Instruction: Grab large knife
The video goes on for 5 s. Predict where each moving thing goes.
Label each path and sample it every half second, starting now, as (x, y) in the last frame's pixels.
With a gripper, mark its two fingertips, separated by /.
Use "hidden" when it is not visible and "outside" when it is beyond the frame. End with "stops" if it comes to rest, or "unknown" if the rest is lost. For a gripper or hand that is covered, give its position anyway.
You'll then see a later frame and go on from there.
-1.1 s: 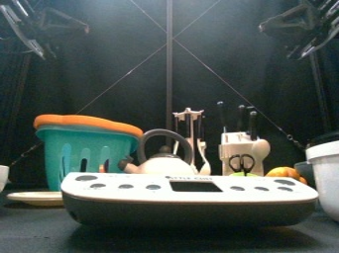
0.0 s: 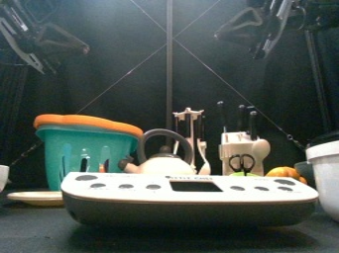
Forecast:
robot's left gripper: (81, 45)/(81, 44) (80, 50)/(80, 49) (80, 51)/(80, 50) (79, 52)/(79, 52) (77, 58)/(77, 57) (77, 58)/(77, 58) (74, 63)/(74, 62) (73, 65)/(73, 65) (72, 67)/(72, 67) stops
robot's right gripper: (223, 33)/(223, 34) (212, 38)/(212, 39) (218, 62)/(218, 62) (218, 65)/(218, 65) (212, 75)/(213, 75) (197, 78)/(226, 76) (199, 95)/(228, 90) (209, 113)/(236, 107) (211, 120)/(232, 115) (211, 118)/(230, 113) (216, 116)/(227, 114)

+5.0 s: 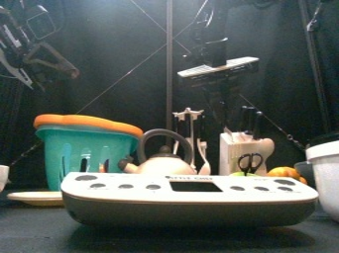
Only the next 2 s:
large black-handled knife: (227, 131) (231, 129) (233, 130) stops
robot's right gripper: (216, 116)/(227, 114) (221, 111)/(231, 109) (223, 114)/(233, 112) (224, 116)/(233, 115) (224, 117)/(234, 116)

